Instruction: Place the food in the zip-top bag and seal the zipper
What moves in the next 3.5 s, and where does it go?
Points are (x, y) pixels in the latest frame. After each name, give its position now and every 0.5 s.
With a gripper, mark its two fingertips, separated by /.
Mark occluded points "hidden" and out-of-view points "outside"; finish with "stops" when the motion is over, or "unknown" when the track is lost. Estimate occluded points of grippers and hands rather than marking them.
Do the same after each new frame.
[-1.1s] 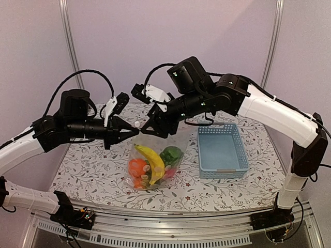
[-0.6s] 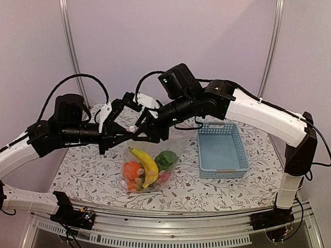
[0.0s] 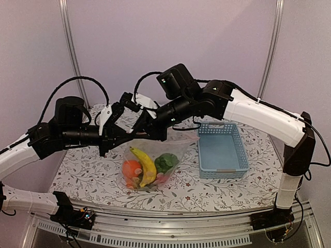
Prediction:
clear zip-top bag filled with toy food: (153, 160) (153, 159) (153, 159) (154, 156) (152, 155) (155, 149) (157, 143) (155, 146)
robot's left gripper: (133, 137)/(133, 137) (133, 134)/(134, 137) (133, 135)/(133, 135) (125, 130)/(125, 130) (123, 127)/(123, 127) (126, 127)/(126, 127) (132, 112)/(132, 112) (119, 123)/(126, 134)
robot's right gripper: (131, 137)/(132, 133) (133, 134)/(133, 132) (136, 134)/(136, 133) (177, 135)/(178, 134) (195, 138)/(196, 137) (195, 134)/(196, 132) (184, 101)/(185, 100) (190, 121)/(195, 115)

